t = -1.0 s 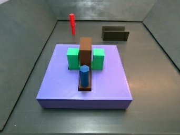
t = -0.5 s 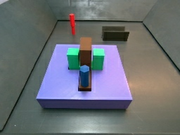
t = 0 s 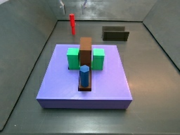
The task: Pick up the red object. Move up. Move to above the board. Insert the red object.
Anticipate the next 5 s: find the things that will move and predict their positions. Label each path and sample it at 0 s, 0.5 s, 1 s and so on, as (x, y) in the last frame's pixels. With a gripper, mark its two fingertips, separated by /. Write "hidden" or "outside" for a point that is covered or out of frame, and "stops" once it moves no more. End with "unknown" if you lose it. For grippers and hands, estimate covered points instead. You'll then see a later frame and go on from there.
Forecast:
red peg: (73, 24) (73, 24) (73, 24) (73, 24) (73, 24) (72, 23) (71, 23) (71, 20) (71, 12) (69, 0) hidden
gripper: (82, 14)/(65, 14) (80, 21)/(63, 21) (79, 24)/(63, 24) (79, 22)/(63, 22) (79, 21)/(63, 22) (75, 21)/(68, 21) (75, 21)/(68, 21) (75, 20)/(68, 21) (74, 13)/(67, 13) outside outside

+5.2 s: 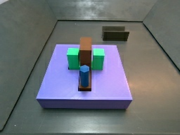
red peg: hidden hidden hidden (86, 0) (89, 17) (89, 25) (87, 31) (86, 35) (84, 38) (86, 43) (86, 44)
gripper: outside outside outside outside (96, 13)/(83, 12) (95, 29)/(83, 30) (93, 30)/(81, 31) (91, 31)/(80, 31) (89, 33)/(77, 33) (92, 39)/(81, 39) (91, 40)/(81, 40)

